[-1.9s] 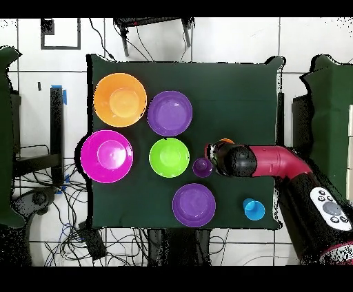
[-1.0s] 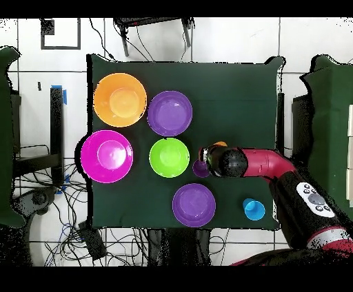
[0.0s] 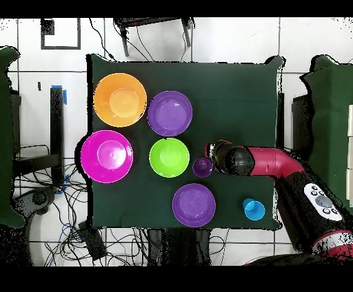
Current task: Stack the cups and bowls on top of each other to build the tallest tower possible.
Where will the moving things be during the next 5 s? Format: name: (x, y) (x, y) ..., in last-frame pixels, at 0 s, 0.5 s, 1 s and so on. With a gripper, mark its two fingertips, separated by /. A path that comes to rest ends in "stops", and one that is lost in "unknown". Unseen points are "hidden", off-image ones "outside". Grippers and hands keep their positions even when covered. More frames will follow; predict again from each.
orange cup: (222, 150) (223, 149) (223, 147) (225, 140) (227, 135) (219, 132) (199, 131) (180, 134) hidden hidden (186, 145)
robot gripper: (220, 143)/(221, 158) (220, 142)/(222, 158) (221, 140)/(222, 155) (222, 133)/(224, 149) (224, 128)/(225, 145) (216, 124)/(218, 141) (197, 123)/(199, 141) (177, 127)/(179, 145) (177, 131)/(179, 148) (182, 136)/(184, 152) (184, 138)/(186, 154)

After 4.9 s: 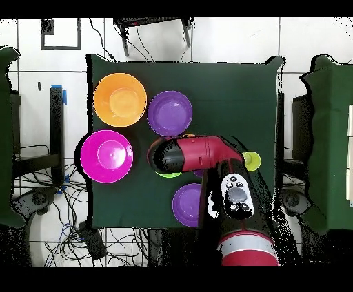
robot gripper: (184, 138)/(186, 154) (183, 138)/(185, 154) (182, 137)/(184, 153) (180, 131)/(182, 148) (178, 122)/(179, 138) (174, 116)/(176, 133) (171, 113)/(174, 130) (171, 113)/(174, 128) (172, 112)/(174, 127) (176, 112)/(178, 127) (182, 112)/(184, 127)

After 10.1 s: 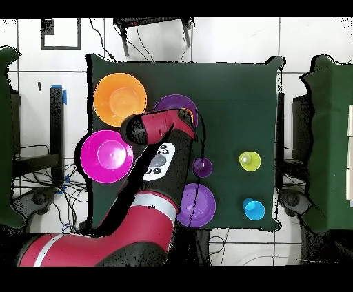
robot gripper: (180, 110)/(184, 125) (180, 110)/(184, 125) (178, 111)/(182, 126) (175, 111)/(180, 126) (174, 111)/(179, 126) (175, 111)/(180, 126) (175, 110)/(181, 127) (174, 108)/(180, 128) (174, 108)/(180, 128) (172, 107)/(177, 129) (168, 106)/(172, 129)

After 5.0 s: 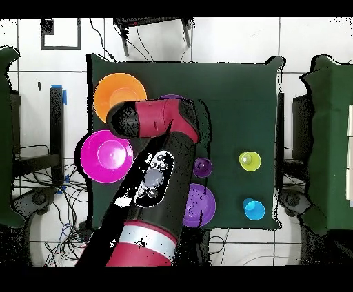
robot gripper: (168, 106)/(172, 129) (164, 105)/(166, 131) (167, 107)/(167, 133) (179, 111)/(175, 136) (187, 111)/(182, 136) (185, 110)/(181, 135) (186, 108)/(184, 132) (185, 104)/(183, 126) (181, 103)/(180, 124) (179, 102)/(178, 123) (178, 101)/(178, 122)

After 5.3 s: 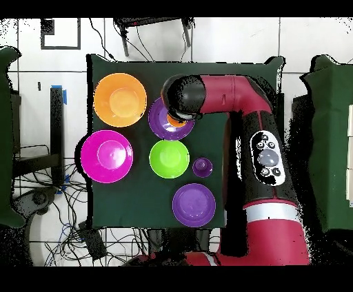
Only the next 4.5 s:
robot gripper: (178, 101)/(177, 122) (174, 99)/(174, 122) (175, 100)/(175, 122) (177, 101)/(177, 124) (187, 106)/(186, 130) (200, 112)/(199, 137) (206, 112)/(204, 137) (213, 101)/(210, 125) (219, 90)/(214, 114) (220, 81)/(215, 105)

